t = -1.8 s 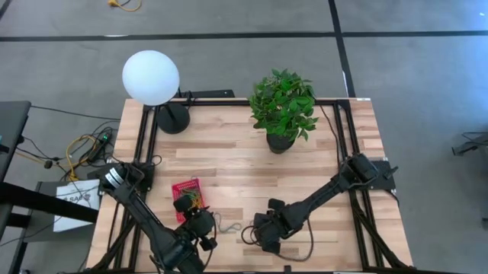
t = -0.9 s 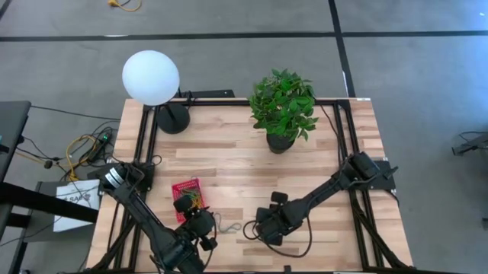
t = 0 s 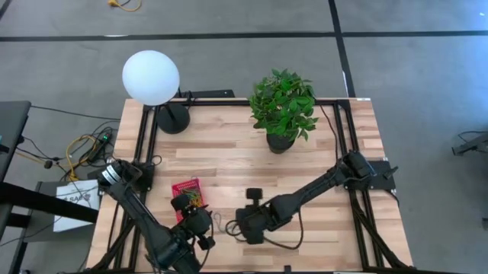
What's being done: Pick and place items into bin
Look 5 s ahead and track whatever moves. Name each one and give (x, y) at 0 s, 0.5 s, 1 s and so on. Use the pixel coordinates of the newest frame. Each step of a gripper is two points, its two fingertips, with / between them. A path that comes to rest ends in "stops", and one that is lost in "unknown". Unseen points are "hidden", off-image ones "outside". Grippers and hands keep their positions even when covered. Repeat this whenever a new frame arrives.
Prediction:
robot's left gripper: (208, 205)/(212, 210) (197, 199)/(199, 203) (194, 201)/(196, 205) (194, 202)/(196, 206) (195, 203)/(197, 207) (224, 234)/(224, 238) (233, 225)/(234, 228) (231, 228)/(231, 231) (233, 223)/(233, 224) (200, 197)/(200, 197) (188, 185)/(190, 187)
robot's right gripper: (245, 215)/(245, 215) (199, 207)/(199, 207) (194, 202)/(194, 199) (199, 203)/(199, 197) (245, 215)/(245, 208) (289, 219)/(289, 212) (294, 215)/(295, 207) (292, 212)/(293, 205) (289, 208)/(290, 201) stops

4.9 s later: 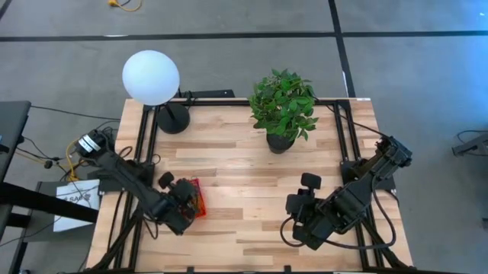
robot's left gripper: (192, 189)/(193, 190) (194, 182)/(198, 186) (200, 182)/(204, 187) (195, 168)/(199, 172) (200, 173)/(204, 177) (203, 181)/(207, 186) (195, 188)/(199, 192) (194, 184)/(198, 188) (194, 182)/(198, 186) (199, 181)/(199, 181) (199, 194)/(199, 194)

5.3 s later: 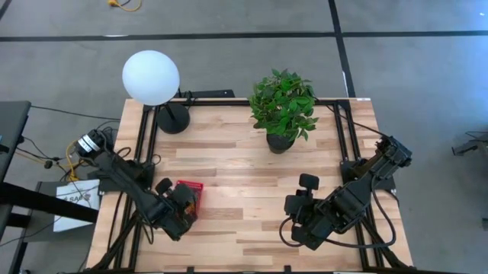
robot's left gripper: (189, 198)/(189, 198) (180, 196)/(182, 199) (181, 188)/(185, 193) (184, 174)/(187, 178) (184, 172)/(185, 177) (194, 171)/(193, 176) (164, 151)/(162, 156) (178, 163)/(177, 167) (180, 154)/(179, 158) (182, 149)/(182, 154) (189, 150)/(189, 154)
robot's right gripper: (287, 208)/(288, 201) (287, 208)/(288, 200) (282, 210)/(283, 202) (305, 198)/(305, 190) (328, 218)/(324, 210) (345, 198)/(339, 192) (353, 191)/(347, 185) (351, 199)/(345, 193) (337, 197)/(332, 191) (329, 191)/(324, 185) (311, 180)/(309, 174)

